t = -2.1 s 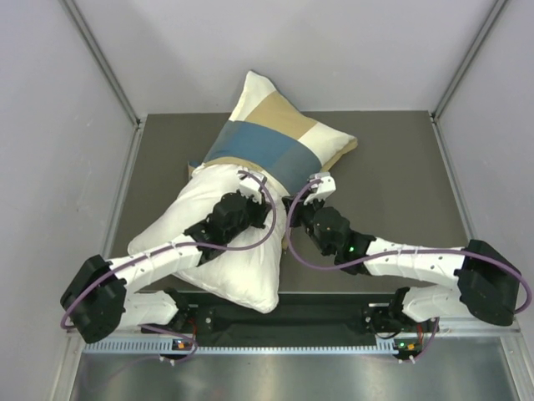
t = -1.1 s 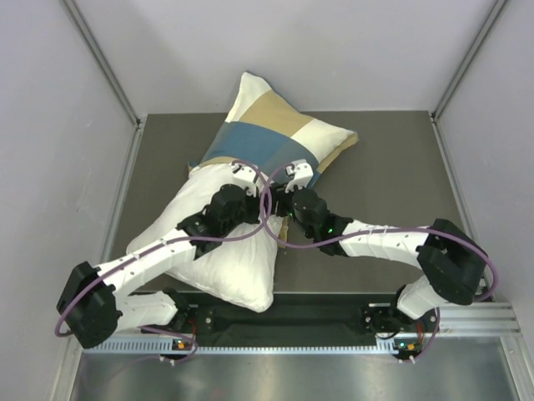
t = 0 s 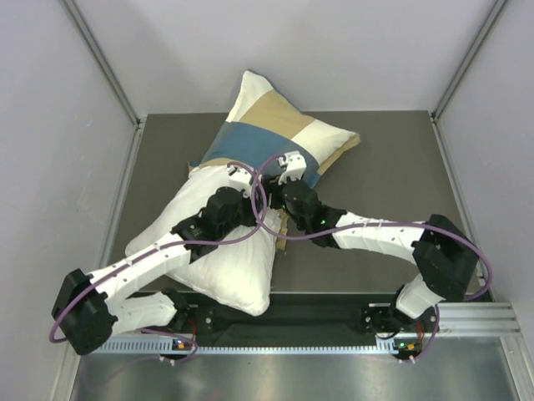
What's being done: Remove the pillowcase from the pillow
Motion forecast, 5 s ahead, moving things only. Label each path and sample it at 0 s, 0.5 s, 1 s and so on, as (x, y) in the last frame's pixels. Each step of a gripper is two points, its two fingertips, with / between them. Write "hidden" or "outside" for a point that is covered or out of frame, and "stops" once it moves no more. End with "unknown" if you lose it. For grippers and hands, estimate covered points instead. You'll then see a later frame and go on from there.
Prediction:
white pillow: (242, 200) (240, 204) (238, 207) (237, 208) (238, 212) (242, 214) (264, 208) (274, 206) stops
blue, tan and cream pillowcase: (274, 140) (282, 148) (287, 154) (289, 156) (291, 161) (297, 164) (322, 165) (335, 163) (335, 163) (335, 163) (328, 159)
robot's left gripper: (260, 207)/(260, 207) (254, 208)/(254, 208) (237, 207)/(238, 207) (233, 204)/(234, 204) (228, 201)/(229, 201) (228, 199)/(229, 199) (273, 190)/(274, 190) (295, 176)/(295, 176) (295, 175)/(295, 175) (294, 174)/(294, 174) (291, 178)/(292, 178)
robot's right gripper: (257, 187)/(275, 182) (273, 182)/(273, 182) (280, 175)/(280, 175) (283, 170)/(283, 170) (288, 165)/(288, 165) (295, 161)/(295, 161) (319, 172)/(321, 171) (325, 205)/(348, 206) (318, 214)/(342, 214) (314, 210)/(337, 210) (311, 211)/(333, 213)

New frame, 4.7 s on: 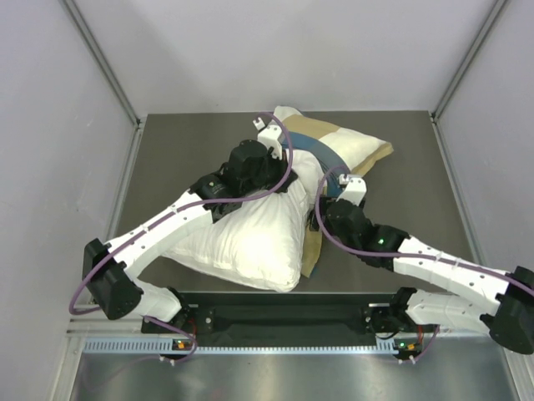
white pillow: (272, 206) (273, 207) (275, 208) (272, 208) (267, 208) (269, 213) (269, 215) (269, 215) (267, 218) stops
blue, tan and cream pillowcase: (335, 163) (321, 154) (305, 142) (302, 140) (296, 141) (308, 147) (314, 152) (314, 152) (317, 152) stops
robot's left gripper: (294, 174)/(294, 174) (288, 187)/(289, 187) (286, 200)/(286, 200) (283, 206)/(283, 206) (274, 201)/(275, 201) (277, 202)/(278, 202) (281, 201)/(281, 201) (281, 201)/(281, 201) (272, 196)/(289, 204) (289, 180)/(317, 195) (295, 198)/(301, 202)
robot's right gripper: (311, 214)/(334, 214) (323, 199)/(329, 200) (326, 186)/(326, 186) (332, 180)/(332, 180) (323, 167)/(323, 167) (329, 188)/(347, 186) (326, 206)/(346, 203) (317, 213)/(336, 210) (308, 209)/(308, 209) (302, 209)/(302, 209) (304, 215)/(304, 215)

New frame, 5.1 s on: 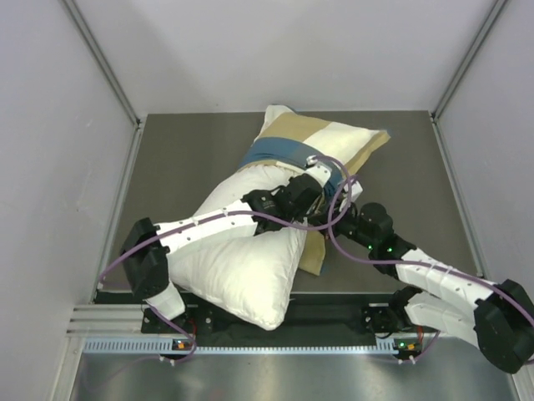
white pillow: (264, 221) (272, 217) (277, 213) (280, 212) (286, 220) (296, 236) (296, 236) (295, 235) (291, 237) (283, 243) (274, 250)
blue, tan and cream pillowcase: (317, 156) (318, 140) (320, 124) (326, 121) (339, 135) (361, 165) (361, 165) (360, 163) (357, 164) (349, 174) (341, 183)
robot's left gripper: (297, 203)/(297, 204) (301, 205)/(302, 205) (295, 199)/(295, 199) (295, 200)/(296, 201) (297, 208)/(298, 208) (307, 225)/(308, 225) (307, 226)/(308, 226) (306, 226)/(307, 227) (297, 226)/(297, 226) (277, 239)/(278, 239) (277, 240)/(277, 240)
robot's right gripper: (307, 217)/(307, 217) (340, 189)/(340, 189) (356, 141)/(356, 141) (368, 125)/(368, 125) (377, 137)/(377, 137) (379, 182)/(408, 185) (360, 178)/(385, 183) (365, 169)/(365, 169) (369, 152)/(369, 152) (417, 113)/(417, 113) (418, 125)/(423, 127)

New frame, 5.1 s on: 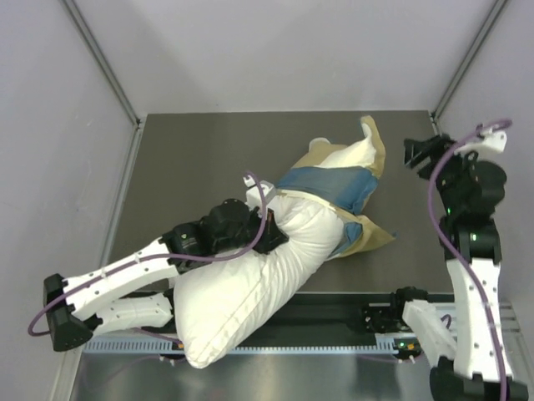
white pillow: (272, 251) (277, 251) (272, 250) (269, 247) (268, 244) (274, 248) (277, 254) (279, 272) (283, 277) stops
blue, tan and cream pillowcase: (340, 185) (350, 189) (345, 184) (335, 176) (327, 168) (326, 168) (326, 173) (349, 205) (360, 217) stops
robot's left gripper: (284, 237)/(285, 238) (298, 238)/(299, 238) (296, 236)/(296, 236) (284, 232)/(285, 232) (281, 230)/(281, 230) (301, 243)/(301, 243) (293, 247)/(294, 248) (289, 278)/(289, 278) (301, 277)/(302, 278) (305, 276)/(306, 276) (306, 276)/(306, 276)
robot's right gripper: (406, 138)/(426, 144) (352, 205)/(371, 212) (342, 207)/(342, 207) (343, 189)/(343, 189) (341, 174)/(341, 174) (356, 161)/(356, 161) (362, 160)/(362, 160) (422, 120)/(422, 120) (425, 128)/(459, 139) (382, 204)/(407, 214) (384, 208)/(384, 208)

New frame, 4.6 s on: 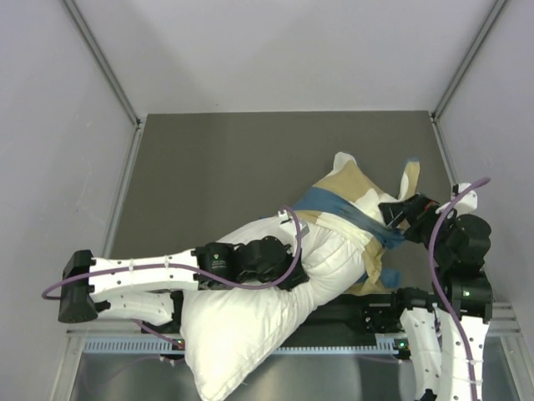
white pillow: (284, 276) (283, 276) (274, 271) (263, 272) (267, 271) (276, 270) (275, 267) (273, 265) (270, 265) (266, 267) (267, 261)
blue, tan and cream pillowcase: (360, 216) (357, 216) (349, 203) (344, 196) (347, 197) (354, 202) (353, 200) (351, 198) (350, 196) (350, 195) (353, 190)
robot's left gripper: (305, 276)/(306, 276) (305, 275)/(305, 275) (291, 262)/(291, 262) (272, 262)/(273, 263) (275, 260)/(275, 261) (301, 260)/(302, 260) (302, 260)/(303, 260) (294, 254)/(294, 254) (286, 257)/(287, 257) (282, 259)/(283, 259) (281, 254)/(282, 255)
robot's right gripper: (381, 203)/(404, 213) (384, 204)/(384, 204) (381, 174)/(381, 174) (414, 125)/(414, 125) (417, 123)/(429, 130) (380, 175)/(403, 180) (358, 187)/(358, 187) (356, 176)/(356, 176) (377, 159)/(377, 159) (413, 138)/(413, 138) (384, 147)/(403, 151)

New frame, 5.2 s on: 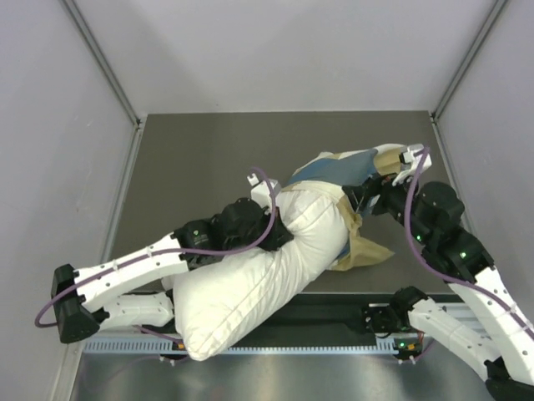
white pillow: (267, 258) (263, 252) (261, 250) (261, 250) (260, 248) (262, 244) (267, 246) (268, 249) (262, 244) (263, 248) (264, 249)
blue, tan and cream pillowcase: (355, 188) (356, 179) (356, 176) (355, 178) (348, 173) (333, 159) (319, 154) (324, 156) (334, 154) (339, 154) (339, 156)
robot's left gripper: (289, 234)/(290, 235) (286, 223)/(287, 223) (281, 219)/(282, 219) (279, 221)/(280, 221) (279, 220)/(279, 221) (279, 218)/(280, 218) (287, 226)/(287, 226) (285, 231)/(285, 231) (264, 196)/(283, 205) (303, 169)/(334, 185) (307, 177)/(326, 188)
robot's right gripper: (343, 184)/(367, 179) (327, 208)/(353, 201) (338, 192)/(363, 192) (351, 186)/(376, 186) (343, 180)/(343, 180) (338, 153)/(338, 153) (339, 145)/(339, 145) (347, 148)/(347, 148) (346, 150)/(346, 150) (343, 158)/(343, 158) (347, 165)/(347, 165)

